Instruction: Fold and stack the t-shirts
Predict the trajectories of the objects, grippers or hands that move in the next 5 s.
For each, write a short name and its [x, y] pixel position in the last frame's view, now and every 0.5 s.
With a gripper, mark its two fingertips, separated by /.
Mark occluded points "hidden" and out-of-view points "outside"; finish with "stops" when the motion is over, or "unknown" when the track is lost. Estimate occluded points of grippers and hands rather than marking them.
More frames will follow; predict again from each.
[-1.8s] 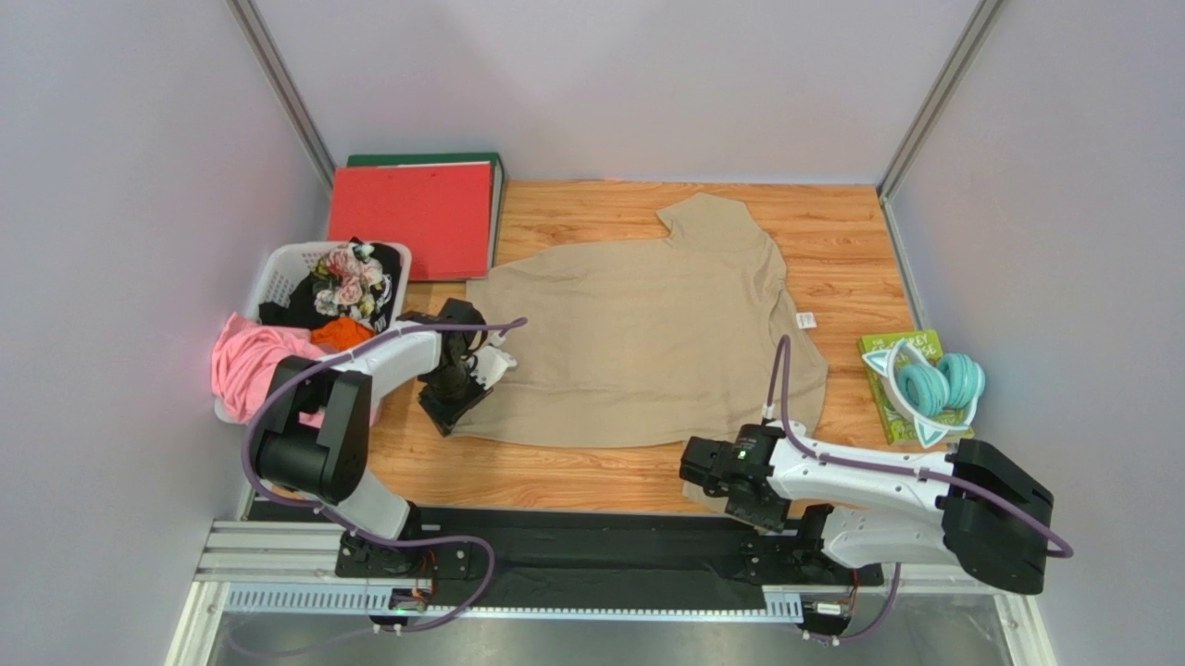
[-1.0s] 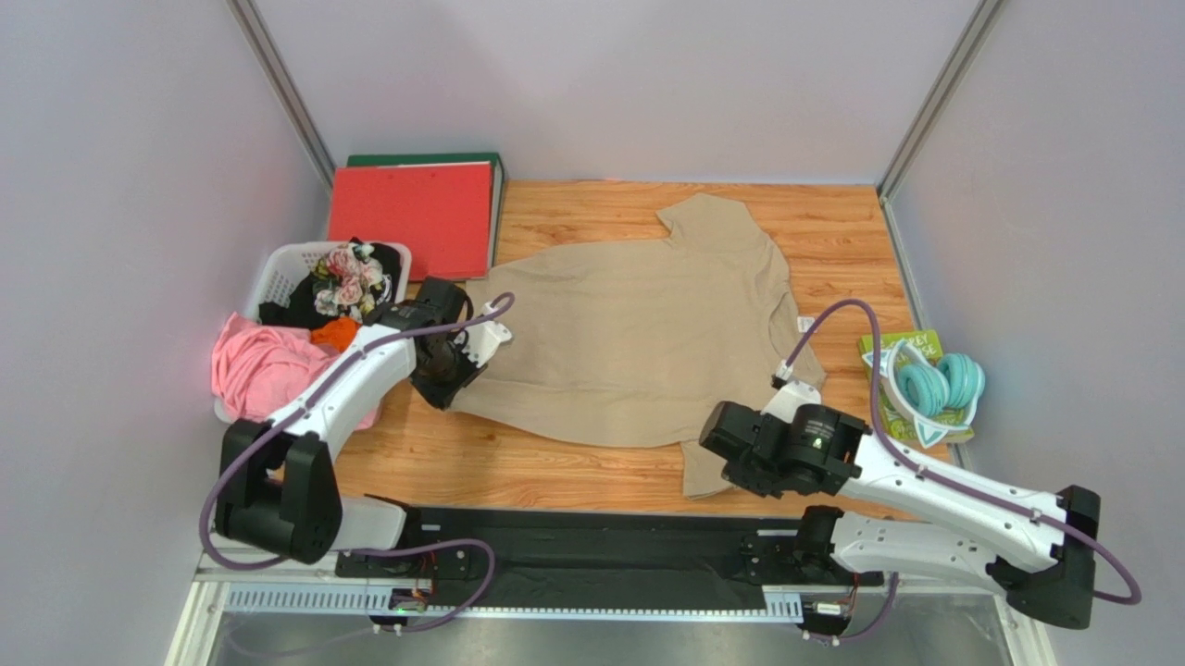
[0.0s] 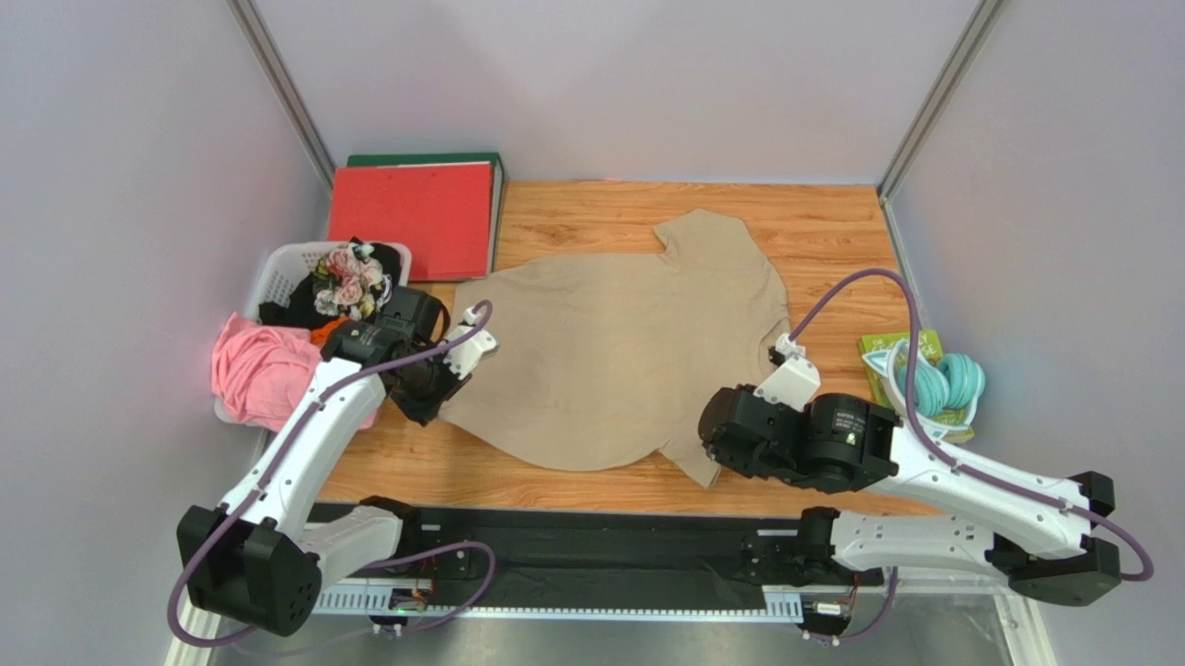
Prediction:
beige t-shirt: [631, 355] [626, 339] [630, 331] stops
robot's left gripper: [433, 417]/[433, 417] [435, 404]/[435, 404] [438, 368]/[438, 368] [437, 355]/[437, 355] [436, 354]/[436, 354] [437, 349]/[438, 351] [420, 309]/[450, 334] [461, 370]/[484, 395] [451, 362]/[473, 383] [465, 346]/[486, 365] [457, 353]/[477, 369]
robot's right gripper: [711, 443]/[711, 443] [754, 398]/[754, 398] [788, 389]/[788, 389] [763, 349]/[763, 349] [744, 326]/[744, 326] [737, 303]/[737, 303] [732, 304]/[732, 304] [721, 286]/[751, 293] [733, 322]/[762, 331] [720, 373]/[747, 381] [715, 381]/[739, 389]

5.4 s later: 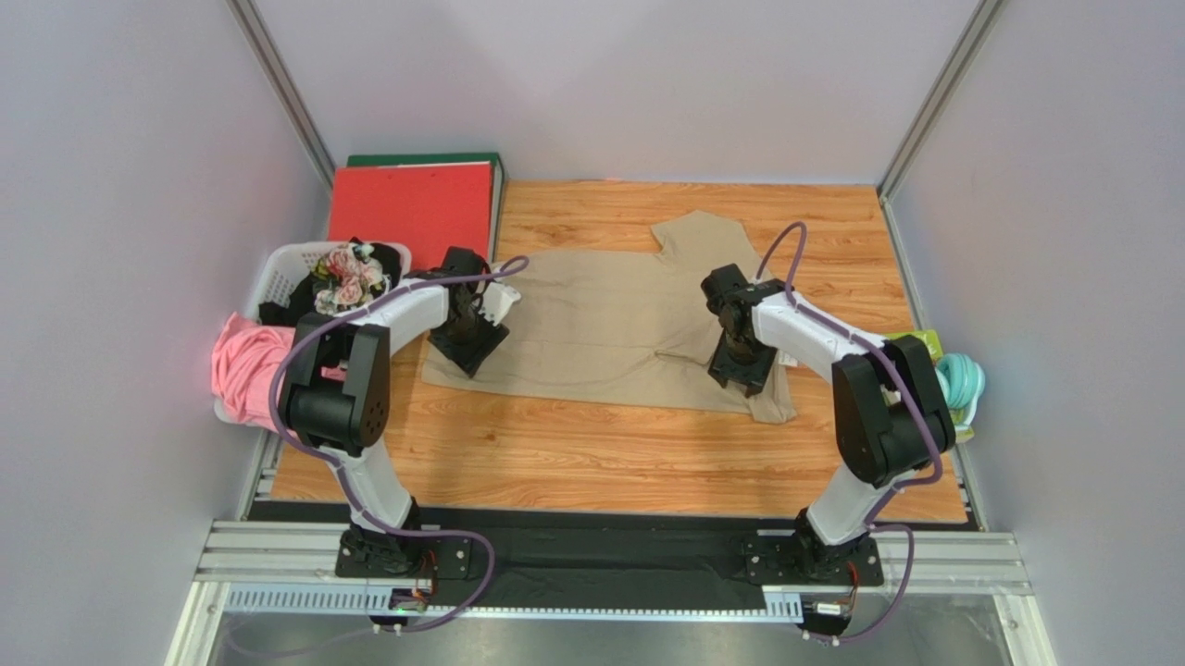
robot's left gripper: [452, 358]/[472, 375] [449, 362]/[469, 379] [449, 363]/[469, 379] [450, 363]/[469, 380] [449, 364]/[468, 379] [447, 364]/[466, 379] [447, 364]/[466, 379] [447, 364]/[466, 379] [446, 364]/[464, 379] [441, 365]/[459, 381] [434, 383]/[452, 400]
robot's right gripper: [727, 385]/[748, 392] [752, 383]/[771, 392] [783, 366]/[806, 376] [781, 415]/[805, 425] [775, 415]/[799, 425] [784, 415]/[785, 415] [801, 416]/[801, 416] [819, 412]/[824, 416] [780, 361]/[798, 370] [736, 392]/[749, 398] [746, 395]/[758, 402]

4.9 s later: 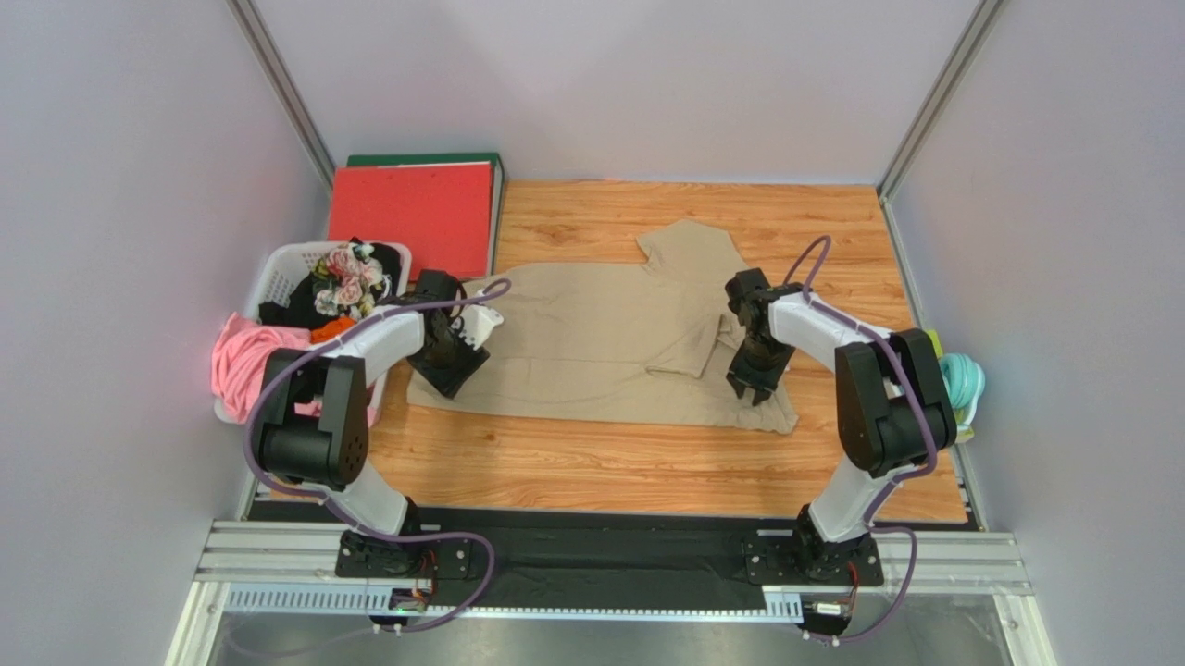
robot's left gripper: [435, 379]/[453, 396] [433, 400]/[449, 417] [440, 357]/[459, 373] [442, 376]/[459, 391] [441, 374]/[459, 389] [441, 374]/[458, 389] [440, 374]/[457, 389] [441, 374]/[457, 389] [441, 375]/[458, 389] [441, 369]/[460, 385] [510, 289]/[531, 313]
robot's right gripper: [743, 395]/[756, 401] [762, 396]/[775, 402] [716, 358]/[730, 363] [706, 370]/[719, 374] [702, 375]/[724, 383] [710, 373]/[711, 373] [692, 331]/[692, 331] [670, 322]/[674, 323] [667, 303]/[709, 313] [722, 301]/[756, 312] [737, 317]/[747, 320]

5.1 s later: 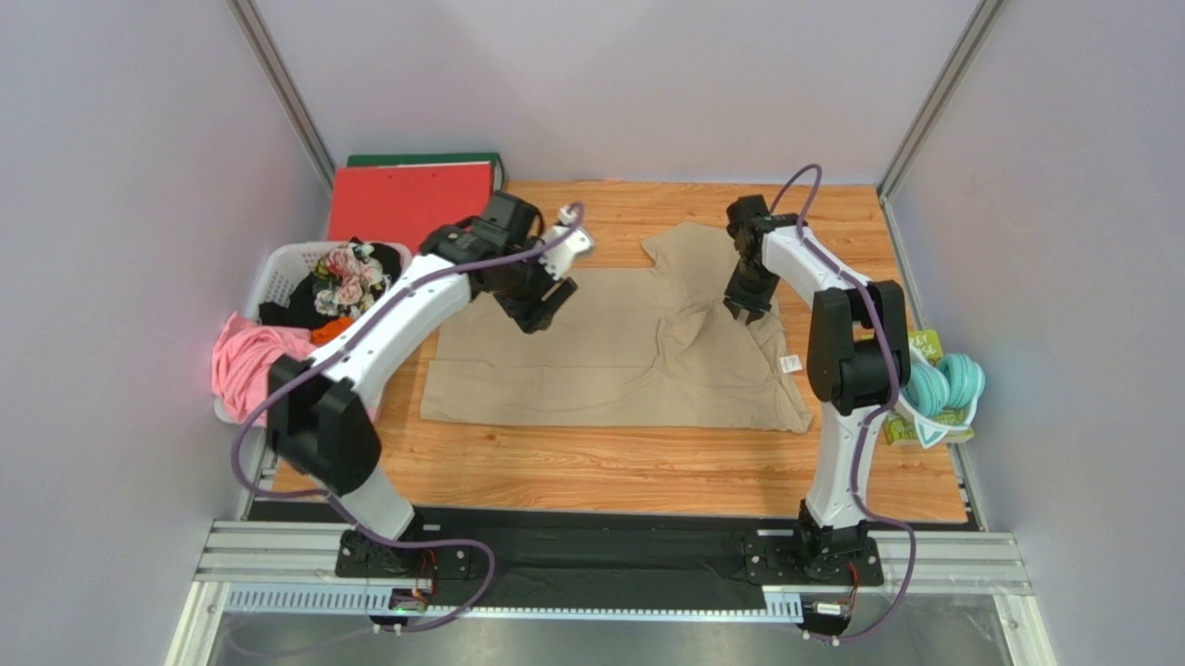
robot's left gripper: [529, 302]/[548, 326] [534, 317]/[552, 336] [474, 367]/[493, 385] [463, 360]/[482, 378] stops
robot's right gripper: [739, 317]/[748, 321] [756, 316]/[763, 320] [736, 296]/[751, 306] [668, 336]/[677, 352] [660, 301]/[668, 316] [668, 297]/[679, 310] [650, 307]/[663, 319] [649, 312]/[661, 323] [637, 312]/[649, 323] [644, 307]/[659, 321] [687, 298]/[701, 313]

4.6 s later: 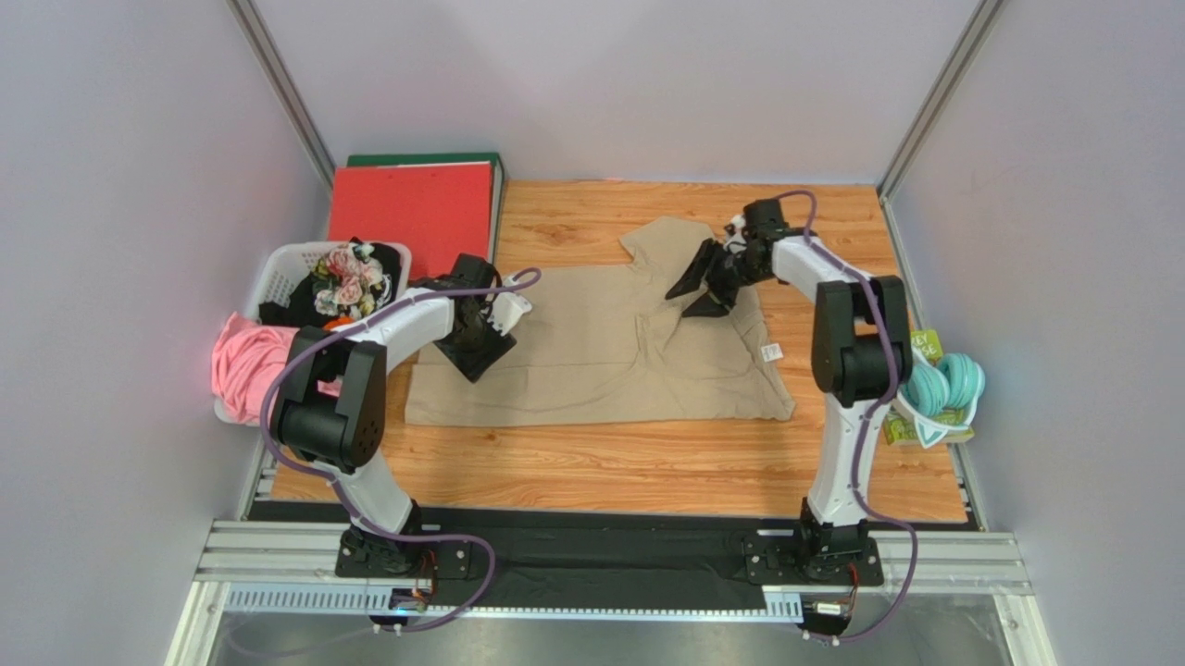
robot's right gripper: [668, 297]/[683, 313] [689, 308]/[703, 323] [713, 295]/[725, 311] [719, 286]/[730, 301] [713, 287]/[724, 302] [709, 294]/[719, 307] [724, 298]/[724, 299] [727, 293]/[727, 293] [730, 298]/[731, 300] [753, 279]/[774, 301] [720, 322]/[737, 342]

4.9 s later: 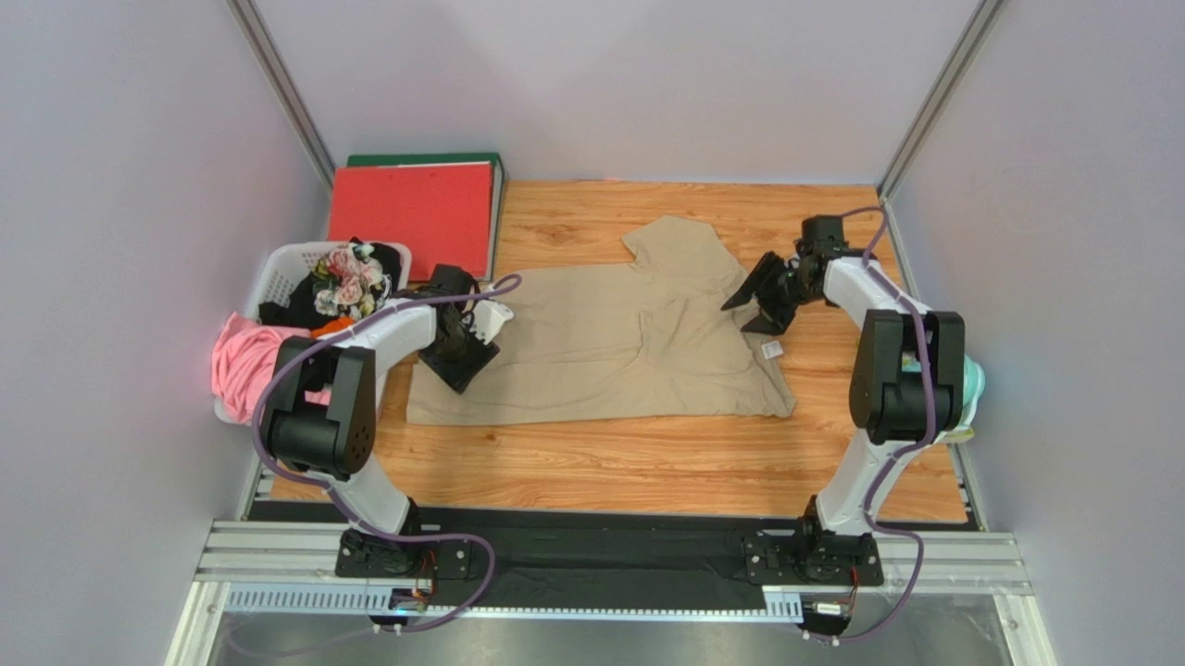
beige t-shirt: [609, 335] [609, 336] [609, 339] [609, 340] [609, 340] [609, 340] [609, 340] [609, 340] [611, 339] [621, 341] [635, 348]
robot's left gripper: [445, 374]/[462, 391] [444, 374]/[462, 391] [436, 374]/[455, 389] [442, 347]/[462, 361] [435, 377]/[455, 391] [438, 378]/[457, 392] [440, 379]/[458, 394] [442, 353]/[461, 370] [440, 376]/[458, 391] [442, 375]/[460, 389] [454, 398]/[469, 413]
robot's right gripper: [726, 307]/[744, 326] [723, 340]/[738, 359] [775, 352]/[791, 372] [753, 303]/[772, 324] [705, 368]/[723, 388] [726, 377]/[744, 396] [759, 374]/[776, 395] [681, 319]/[694, 340] [675, 339]/[687, 361] [707, 337]/[718, 362] [729, 351]/[741, 376]

